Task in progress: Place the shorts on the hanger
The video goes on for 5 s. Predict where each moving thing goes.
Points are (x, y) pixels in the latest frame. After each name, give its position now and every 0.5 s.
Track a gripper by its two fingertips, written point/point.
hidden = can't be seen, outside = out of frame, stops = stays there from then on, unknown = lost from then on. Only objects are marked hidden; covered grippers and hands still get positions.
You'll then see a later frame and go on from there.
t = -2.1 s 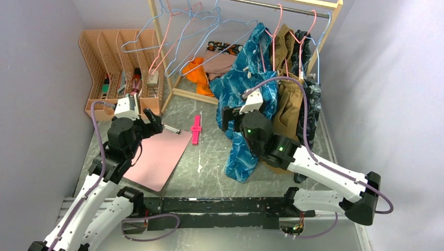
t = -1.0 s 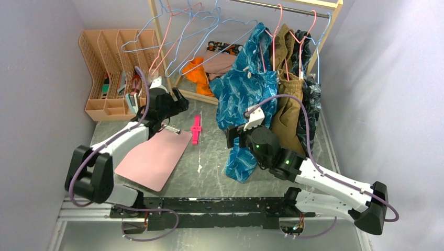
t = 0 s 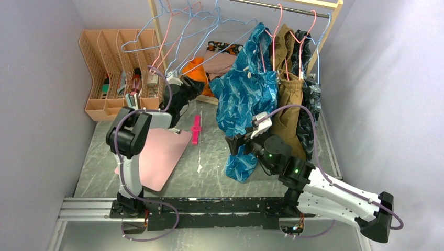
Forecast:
pink drawstring shorts: (221, 65) (221, 65) (221, 65) (221, 65) (221, 65) (220, 66) (219, 68) (216, 74) (209, 80) (204, 84) (197, 79)
blue leaf-print shorts: (245, 101) (245, 101) (245, 101) (245, 101) (245, 101) (245, 101) (245, 101) (246, 102) (249, 104) (252, 106) (253, 106)
robot's left gripper: (198, 88)/(206, 84) (207, 75)/(213, 70) (210, 75)/(215, 69) (208, 80)/(213, 73) (210, 70)/(213, 63) (211, 68)/(212, 67) (206, 69)/(206, 69) (200, 76)/(200, 76) (187, 76)/(187, 76) (180, 87)/(180, 87) (172, 69)/(172, 69)
robot's right gripper: (226, 136)/(245, 128) (228, 137)/(246, 128) (228, 138)/(246, 129) (228, 138)/(246, 129) (227, 138)/(245, 129) (227, 138)/(245, 129) (230, 137)/(248, 128) (233, 134)/(252, 127) (236, 133)/(255, 125) (234, 133)/(253, 125) (231, 127)/(251, 121)

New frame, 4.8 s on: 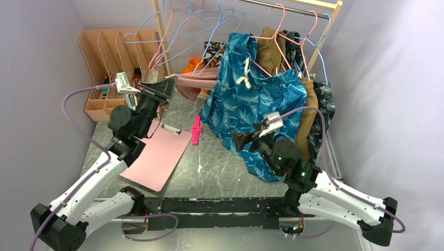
pink drawstring shorts: (198, 82) (194, 73) (168, 81) (136, 113) (143, 134) (164, 123) (173, 139) (167, 149) stops
light blue wire hanger: (218, 36) (211, 33) (219, 35) (226, 40) (228, 46) (228, 46) (236, 43) (230, 44) (226, 43) stops
orange and black camouflage shorts: (219, 59) (214, 65) (205, 77) (200, 84) stops
robot's left gripper: (175, 76)/(175, 76) (165, 52)/(165, 52) (130, 32)/(130, 32) (103, 5)/(103, 5) (153, 40)/(153, 40) (141, 19)/(141, 19) (139, 86)/(139, 86) (85, 128)/(99, 110) (161, 111)/(182, 112) (182, 110)/(200, 115) (195, 114)/(195, 114)
robot's right gripper: (232, 131)/(252, 123) (229, 120)/(249, 115) (235, 116)/(256, 110) (233, 114)/(255, 107) (219, 133)/(237, 121) (215, 147)/(229, 130) (229, 148)/(245, 136) stops

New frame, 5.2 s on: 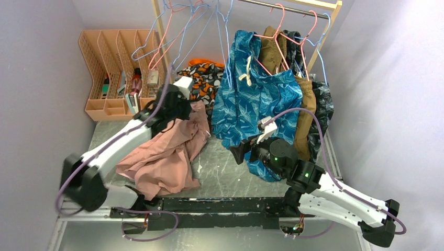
pink drawstring shorts: (167, 152) (164, 157) (164, 158) (164, 158) (163, 158) (162, 158) (162, 158) (162, 158) (159, 159) (157, 161) (168, 161)
light blue wire hanger: (224, 43) (234, 44) (230, 42) (228, 44) (229, 44) (229, 43) (229, 42) (226, 44) (227, 42) stops
robot's left gripper: (191, 110)/(191, 110) (166, 123)/(167, 123) (166, 129)/(166, 129) (167, 130)/(167, 130) (160, 129)/(177, 136) (164, 128)/(179, 128) (169, 134)/(184, 133) (178, 136)/(178, 136) (161, 125)/(161, 125) (142, 129)/(142, 129) (130, 100)/(131, 101)
robot's right gripper: (230, 146)/(248, 137) (212, 146)/(228, 138) (188, 136)/(200, 128) (176, 131)/(183, 127) (179, 134)/(179, 134) (183, 139)/(183, 139) (182, 140)/(182, 140) (181, 142)/(181, 142) (190, 139)/(200, 127) (196, 133)/(207, 123) (204, 138)/(212, 125)

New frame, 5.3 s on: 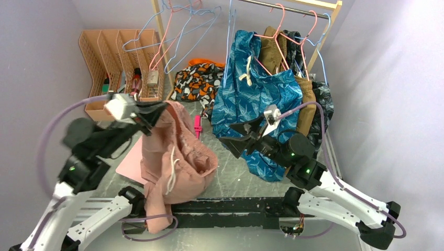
pink drawstring shorts: (175, 161) (175, 168) (173, 169) (173, 169) (173, 169) (185, 125) (190, 124) (194, 126) (187, 134) (189, 143) (199, 145)
robot's left gripper: (167, 101)/(167, 101) (167, 116)/(168, 117) (159, 119)/(159, 120) (160, 120)/(160, 120) (160, 121)/(161, 121) (124, 89)/(124, 89) (128, 73)/(129, 73) (129, 86)/(129, 86) (126, 89)/(126, 89) (153, 85)/(154, 85) (156, 92)/(156, 92)
robot's right gripper: (219, 137)/(229, 125) (216, 149)/(227, 143) (211, 150)/(221, 145) (207, 153)/(216, 147) (207, 153)/(208, 153) (256, 77)/(256, 77) (247, 79)/(247, 79) (261, 77)/(261, 77) (265, 84)/(265, 84) (243, 94)/(243, 94) (250, 97)/(250, 97)

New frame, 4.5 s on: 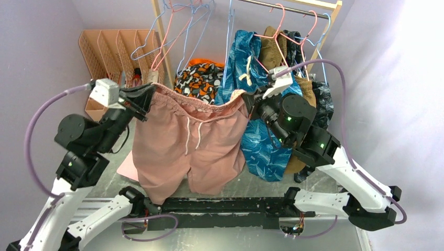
pink drawstring shorts: (189, 144) (200, 145) (203, 150) stops
robot's left gripper: (155, 83)/(155, 83) (158, 97)/(158, 97) (169, 128)/(169, 128) (160, 88)/(160, 88) (172, 132)/(173, 132) (177, 143)/(180, 142) (171, 142)/(186, 140) (148, 122)/(167, 121) (146, 126)/(167, 127) (149, 125)/(168, 128) (151, 125)/(170, 128)
robot's right gripper: (243, 92)/(243, 92) (249, 101)/(249, 101) (240, 134)/(240, 134) (240, 102)/(240, 102) (242, 140)/(242, 140) (237, 152)/(238, 152) (230, 153)/(243, 152) (230, 116)/(246, 112) (210, 65)/(229, 67) (213, 53)/(230, 57) (219, 57)/(223, 58)

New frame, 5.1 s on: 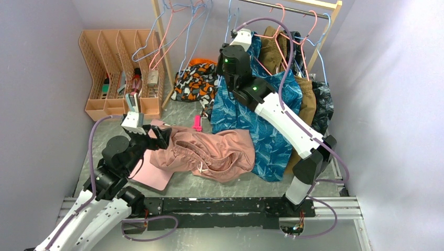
light blue wire hanger: (227, 42) (224, 39) (222, 36) (221, 35) (223, 39) (232, 73) (220, 121) (208, 154) (206, 158) (204, 156) (204, 152)
robot's left gripper: (151, 125)/(170, 128) (152, 125)/(170, 128) (152, 125)/(171, 128) (152, 125)/(171, 128) (152, 125)/(171, 128) (137, 126)/(157, 125) (141, 108)/(162, 120) (178, 130)/(182, 157) (187, 139)/(186, 159) (190, 149)/(190, 156) (192, 150)/(192, 150)
robot's right gripper: (220, 57)/(223, 58) (221, 58)/(221, 58) (219, 55)/(219, 55) (219, 55)/(219, 55) (222, 56)/(222, 56) (239, 90)/(239, 90) (245, 145)/(245, 145) (239, 166)/(239, 166) (236, 167)/(236, 167) (233, 166)/(233, 166) (232, 164)/(232, 145)

